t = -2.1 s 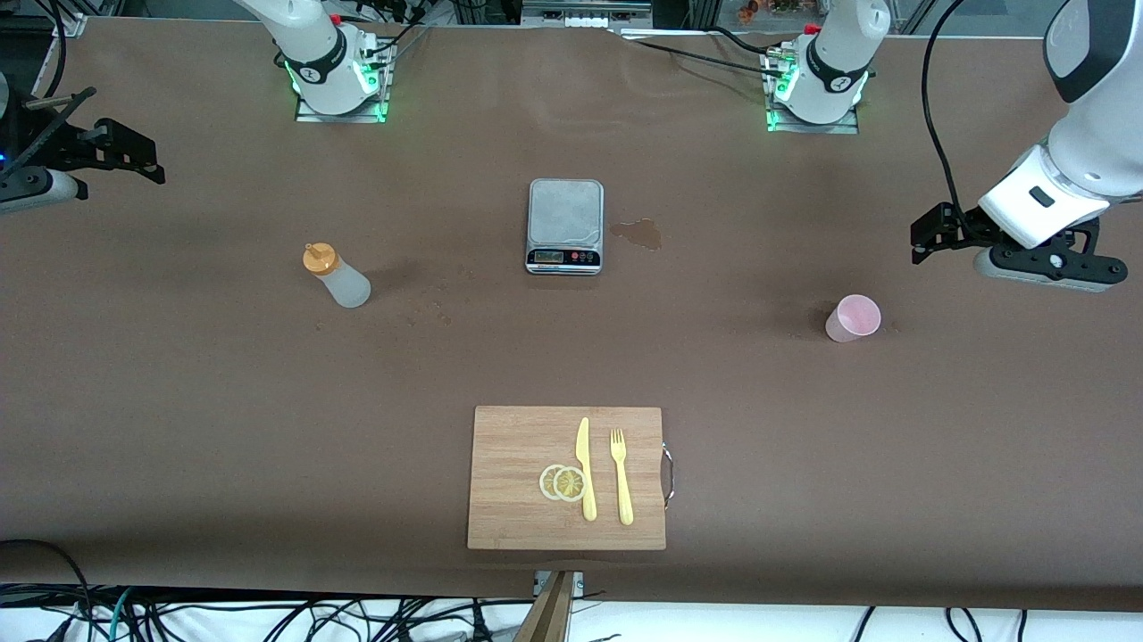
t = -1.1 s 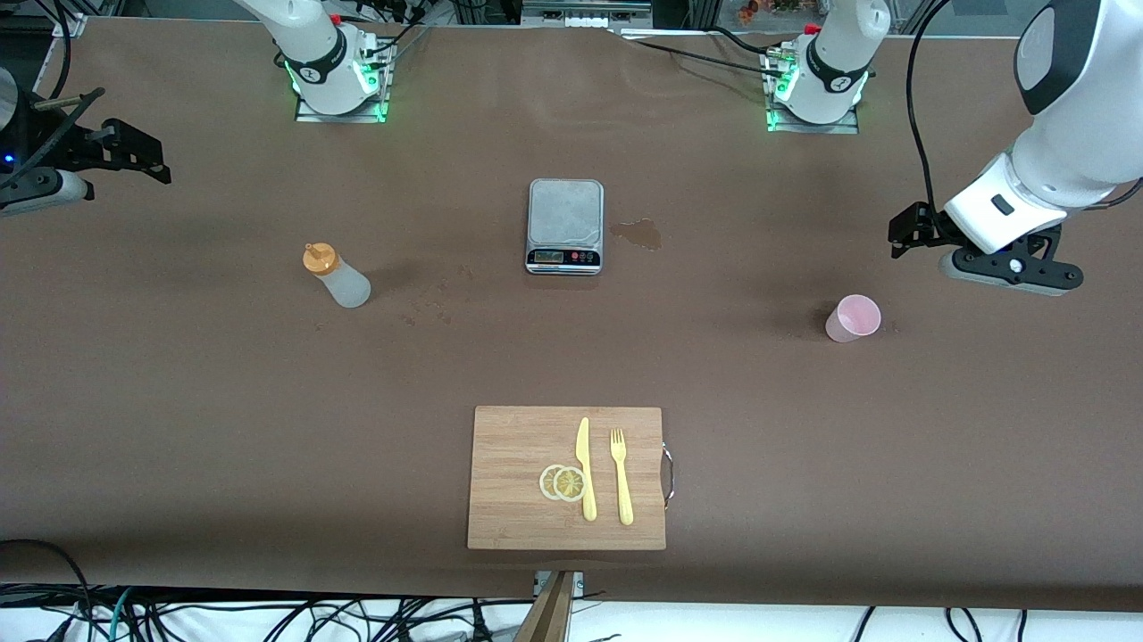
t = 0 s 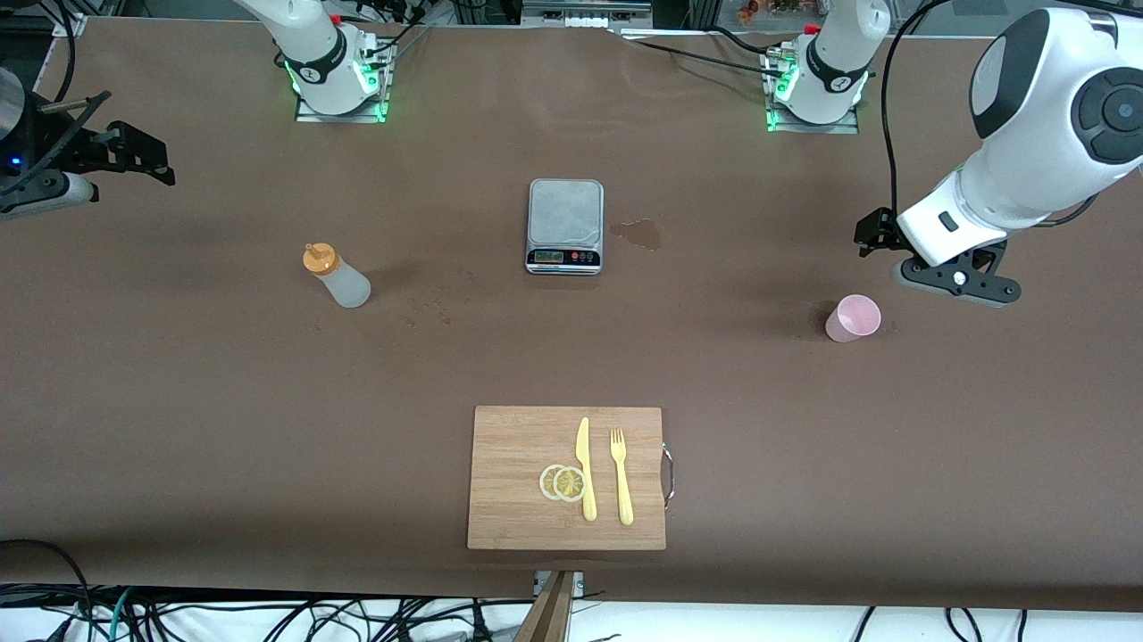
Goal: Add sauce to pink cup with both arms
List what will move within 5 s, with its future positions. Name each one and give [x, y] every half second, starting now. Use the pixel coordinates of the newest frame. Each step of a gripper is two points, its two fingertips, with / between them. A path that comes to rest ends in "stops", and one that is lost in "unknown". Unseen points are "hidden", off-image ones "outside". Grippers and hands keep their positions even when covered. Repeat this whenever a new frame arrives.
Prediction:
pink cup: [852, 319] [852, 319] [852, 319] [852, 319] [852, 320] [830, 315] [736, 287] hidden hidden hidden hidden
robot's left gripper: [865, 251]/[929, 266] [867, 260]/[927, 276] [895, 292]/[948, 316] [864, 310]/[908, 336] [865, 321]/[882, 332] [858, 327]/[860, 328] [734, 282]/[735, 283] [637, 217]/[639, 218] [611, 203]/[613, 203] [583, 186]/[585, 187] [580, 201]/[599, 211]

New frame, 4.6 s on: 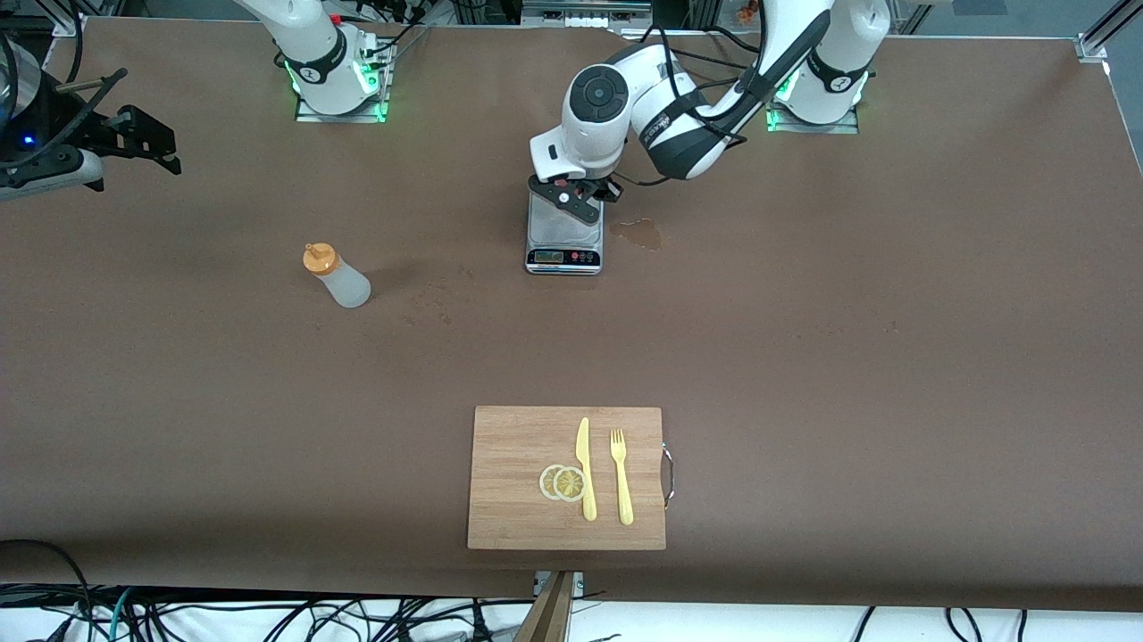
robot's left gripper: [584, 191]/[585, 192] [575, 200]/[601, 213] [578, 187]/[625, 207] [671, 194]/[736, 202] [883, 230]/[956, 238] [928, 226]/[1000, 229] [932, 223]/[1004, 225] [948, 218]/[1021, 218] stops
robot's right gripper: [103, 184]/[174, 169] [103, 187]/[174, 171] [106, 193]/[172, 165] [106, 204]/[151, 153] [157, 226]/[172, 168] [229, 269]/[231, 216] [271, 282]/[270, 234] [316, 281]/[314, 236] [333, 284]/[331, 239] [337, 294]/[338, 248] [362, 295]/[361, 249]

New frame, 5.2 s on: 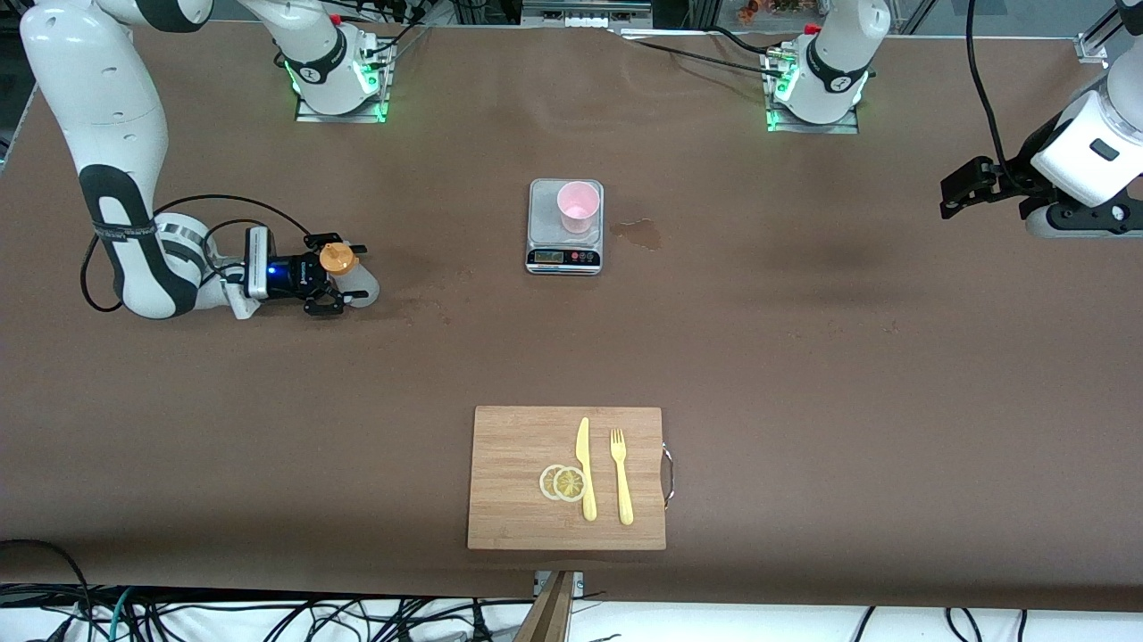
sauce bottle with orange cap: [352, 276] [353, 287] [378, 279] [405, 267] [441, 238] [478, 205] [507, 182] [508, 177] [509, 175] [509, 175] [512, 165]
robot's left gripper: [945, 211]/[1018, 211] [944, 209]/[1017, 208] [944, 208]/[1016, 208] [944, 207]/[1016, 207] [941, 213]/[1012, 213] [931, 222]/[1001, 224] [929, 215]/[999, 216] [929, 215]/[999, 217] [923, 211]/[992, 215] [904, 214]/[973, 220] [905, 214]/[974, 219]
robot's right gripper: [367, 292]/[365, 251] [377, 286]/[376, 270] [376, 289]/[375, 278] [419, 277]/[417, 265] [471, 249]/[469, 236] [501, 214]/[501, 202] [516, 195]/[517, 184] [515, 189]/[517, 178] [512, 195]/[514, 185] [512, 194]/[513, 183] [518, 186]/[519, 175]

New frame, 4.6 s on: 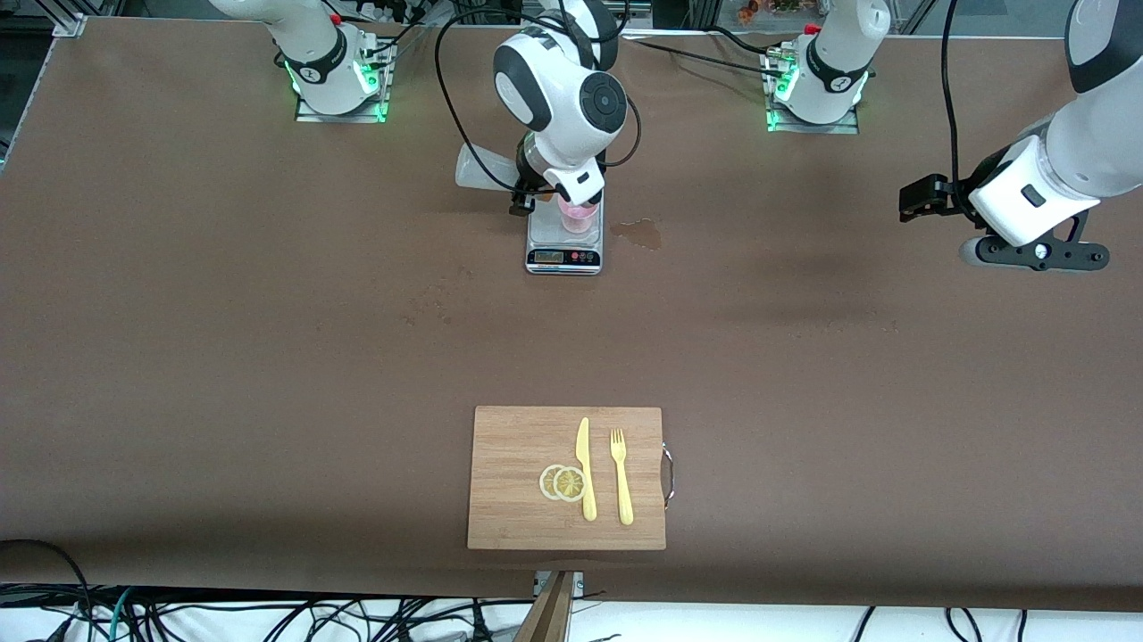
sauce bottle with orange cap: [509, 175] [505, 168] [451, 194] [348, 239] [279, 268] [283, 282] [318, 289] [337, 293] stops
robot's left gripper: [905, 214]/[974, 220] [905, 214]/[974, 219] [903, 213]/[972, 219] [906, 213]/[974, 219] [910, 218]/[980, 223] [909, 226]/[978, 231] [924, 206]/[996, 211] stops
robot's right gripper: [512, 194]/[513, 183] [520, 181]/[522, 170] [471, 198]/[474, 184] [370, 247]/[371, 232] [305, 280]/[305, 266] [311, 283]/[310, 271] [342, 281]/[341, 271] [358, 286]/[357, 274] [338, 307]/[336, 264] [255, 301]/[250, 255] [180, 282]/[179, 226]

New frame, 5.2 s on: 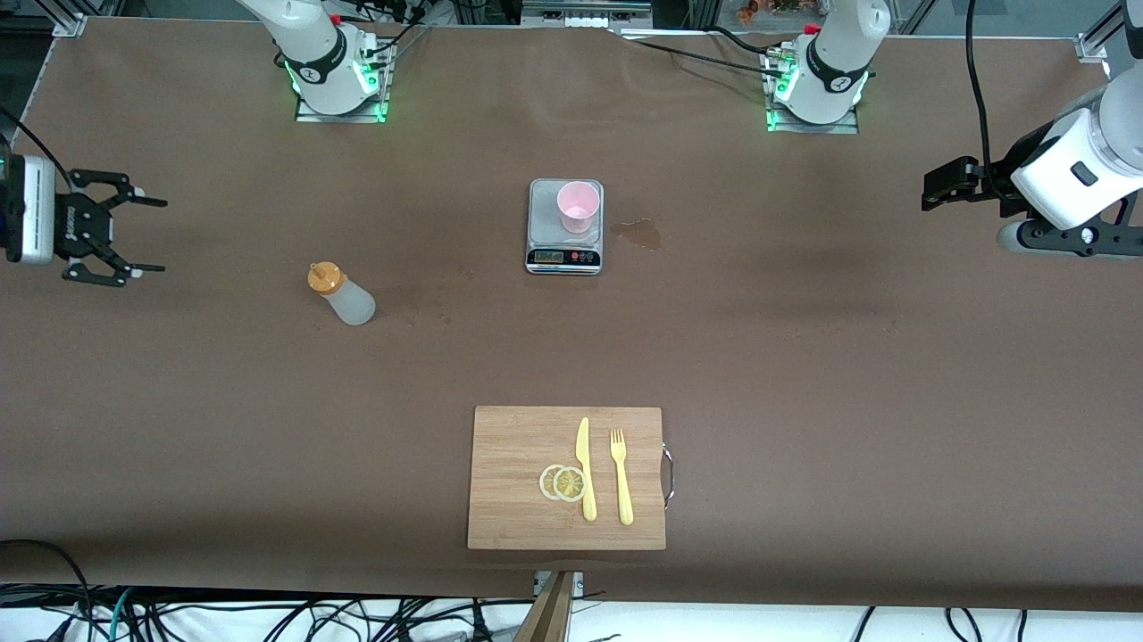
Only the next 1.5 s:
robot's right gripper: [162, 266]/[165, 205] [106, 221]/[140, 161] [101, 183]/[166, 144] [83, 169]/[157, 149]

